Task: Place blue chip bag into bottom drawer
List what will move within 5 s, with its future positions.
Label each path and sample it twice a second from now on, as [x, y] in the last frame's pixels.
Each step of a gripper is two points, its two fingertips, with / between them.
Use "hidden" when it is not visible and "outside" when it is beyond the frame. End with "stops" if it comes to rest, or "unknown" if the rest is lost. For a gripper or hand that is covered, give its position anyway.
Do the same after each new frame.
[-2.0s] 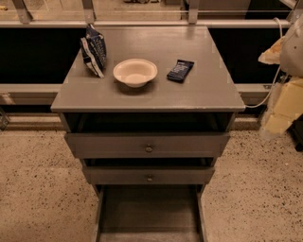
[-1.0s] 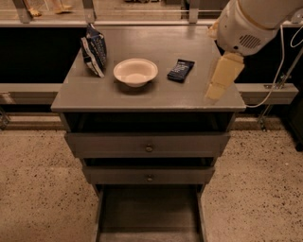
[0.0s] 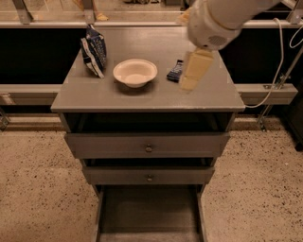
robot gripper: [184, 91]/[177, 21] [176, 82]/[155, 7] [169, 75]/[138, 3] [160, 67]/[119, 4] [143, 55]/[88, 12] [144, 53]/[88, 8] [143, 47]/[85, 7] [139, 39]/[80, 10] [134, 37]/[77, 14] [129, 35]/[73, 19] [123, 37]/[70, 25]

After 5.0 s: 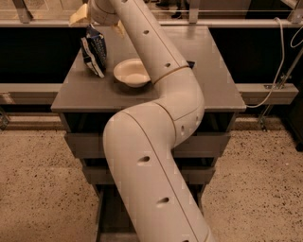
blue chip bag: [94, 51] [94, 51] [95, 52] [92, 48] [88, 35] [83, 18] [89, 9] [116, 32] [131, 68] [135, 77] [133, 98]
robot gripper: [123, 37]/[70, 25] [118, 40]/[74, 28] [105, 46]/[89, 38] [100, 43]/[91, 36] [95, 29]/[89, 23] [90, 11]/[85, 6] [95, 0]/[91, 0] [125, 22]/[121, 17] [140, 60]/[136, 55] [144, 71]/[140, 66] [142, 95]/[138, 91]

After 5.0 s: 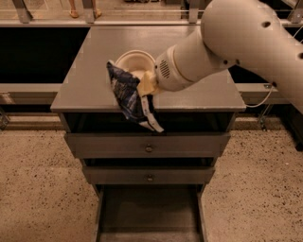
blue chip bag: [133, 98] [144, 107] [147, 110] [150, 126] [157, 145] [165, 162] [172, 179] [182, 195] [185, 203] [183, 209] [175, 220]
robot gripper: [142, 95]/[138, 91] [154, 107]/[151, 102] [158, 111]/[155, 105] [160, 127]/[158, 123] [166, 144]/[163, 140] [174, 161]/[172, 158] [182, 179]/[180, 175] [192, 195]/[190, 192] [195, 203]/[193, 199] [192, 209]/[191, 206] [185, 220]/[183, 217]

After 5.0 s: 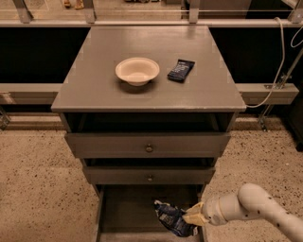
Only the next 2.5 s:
blue chip bag: [175, 220] [166, 227] [162, 228] [161, 226] [162, 222] [162, 225]
robot gripper: [185, 220]/[183, 217] [175, 228]/[174, 225] [171, 230]/[169, 226] [169, 227]/[167, 223] [169, 224]/[168, 220] [167, 224]/[166, 220]

